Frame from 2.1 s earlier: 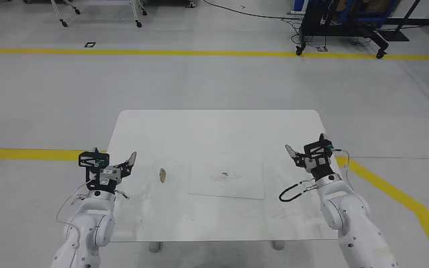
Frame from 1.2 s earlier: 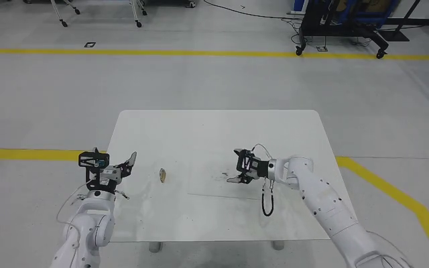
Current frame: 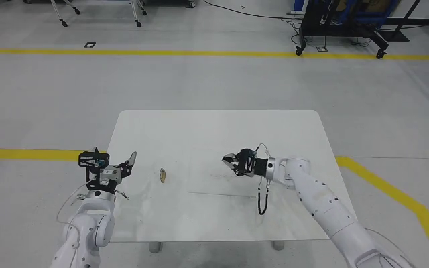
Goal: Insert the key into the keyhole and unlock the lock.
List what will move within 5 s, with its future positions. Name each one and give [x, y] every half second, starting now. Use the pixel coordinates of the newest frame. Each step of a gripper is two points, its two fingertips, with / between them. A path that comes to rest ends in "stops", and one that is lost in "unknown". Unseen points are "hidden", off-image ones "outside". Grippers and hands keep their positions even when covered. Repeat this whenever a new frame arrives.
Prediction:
small metal key: [223, 161] [239, 156] [237, 149] [230, 149] [223, 149] [216, 150] [209, 152] [204, 153] [203, 151] [202, 155] [200, 159]
robot's left gripper: [97, 149]/[140, 154] [97, 149]/[140, 154] [136, 143]/[167, 154] [163, 143]/[190, 157] [192, 149]/[184, 150] [204, 152]/[203, 153] [206, 154]/[207, 155] [206, 153]/[206, 153] [202, 150]/[202, 150] [199, 150]/[199, 150] [195, 155]/[196, 155]
robot's right gripper: [221, 161]/[221, 161] [239, 153]/[239, 152] [238, 143]/[238, 143] [242, 131]/[242, 131] [225, 140]/[225, 140] [218, 142]/[218, 142] [211, 144]/[211, 144] [205, 147]/[205, 146] [205, 146]/[205, 146] [209, 152]/[208, 146] [209, 158]/[209, 149]

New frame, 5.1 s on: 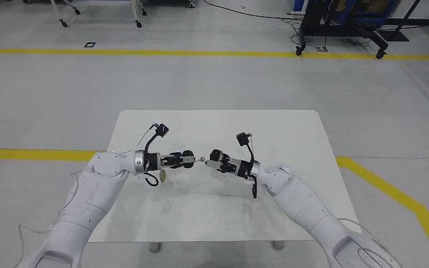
small metal key: [200, 160] [201, 165] [202, 166] [203, 168] [225, 154] [230, 150] stops
brass padlock: [162, 176] [162, 176] [162, 176] [162, 176] [162, 176] [162, 176] [162, 176] [163, 175] [164, 175] [166, 171] [173, 162]
robot's left gripper: [196, 158]/[196, 158] [200, 169]/[200, 169] [200, 169]/[200, 169] [199, 166]/[199, 167] [184, 150]/[185, 155] [177, 148]/[182, 157] [142, 172]/[168, 188] [151, 170]/[173, 181] [164, 173]/[164, 173] [162, 166]/[163, 166] [177, 151]/[177, 151]
robot's right gripper: [207, 163]/[210, 155] [206, 171]/[209, 167] [204, 170]/[204, 169] [203, 171]/[203, 171] [231, 152]/[231, 152] stops

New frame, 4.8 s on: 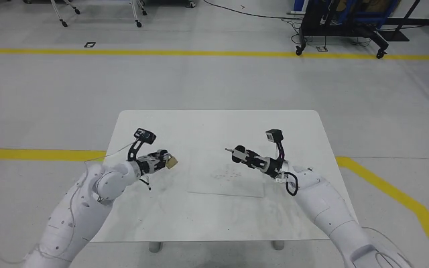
small metal key: [230, 150] [230, 150] [224, 143] [227, 140] [226, 143] [221, 145] [208, 144] [211, 140] stops
brass padlock: [170, 161] [178, 165] [194, 157] [206, 151] [207, 146] [206, 136] [203, 131] stops
robot's left gripper: [170, 156]/[171, 156] [180, 158]/[180, 158] [199, 153]/[199, 153] [209, 148]/[210, 147] [213, 138]/[213, 138] [210, 130]/[210, 130] [207, 126]/[207, 125] stops
robot's right gripper: [232, 152]/[232, 152] [232, 152]/[232, 152] [226, 144]/[226, 144] [230, 141]/[230, 141] [227, 139]/[226, 139] [223, 146]/[223, 147] [209, 146]/[209, 146] [213, 141]/[213, 141] stops

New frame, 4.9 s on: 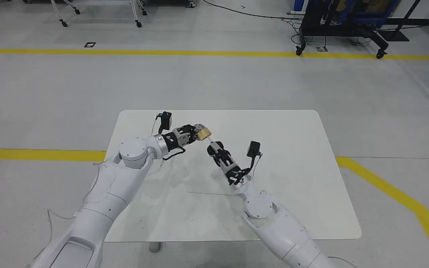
robot's right gripper: [211, 142]/[211, 142] [210, 142]/[210, 143] [209, 142]/[209, 142] [208, 143]/[208, 143] [207, 144]/[207, 144] [207, 145]/[207, 145] [208, 141]/[209, 144] [211, 138]/[212, 153] [213, 138]/[205, 153] [206, 141]/[206, 141] [206, 145]/[206, 145]

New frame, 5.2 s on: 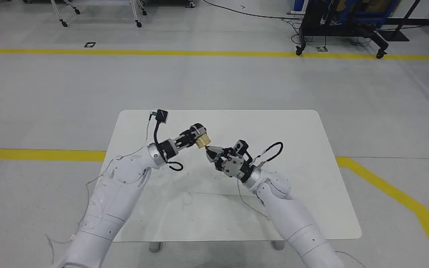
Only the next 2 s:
small metal key: [206, 147] [199, 149] [222, 176] [219, 177] [216, 177]
brass padlock: [202, 138] [198, 139] [217, 167] [214, 170] [212, 170]
robot's left gripper: [207, 128]/[207, 128] [204, 126]/[204, 126] [217, 160]/[218, 160] [212, 162]/[221, 162] [199, 152]/[219, 149]
robot's right gripper: [206, 147]/[206, 147] [225, 136]/[214, 149] [273, 144]/[252, 153] stops

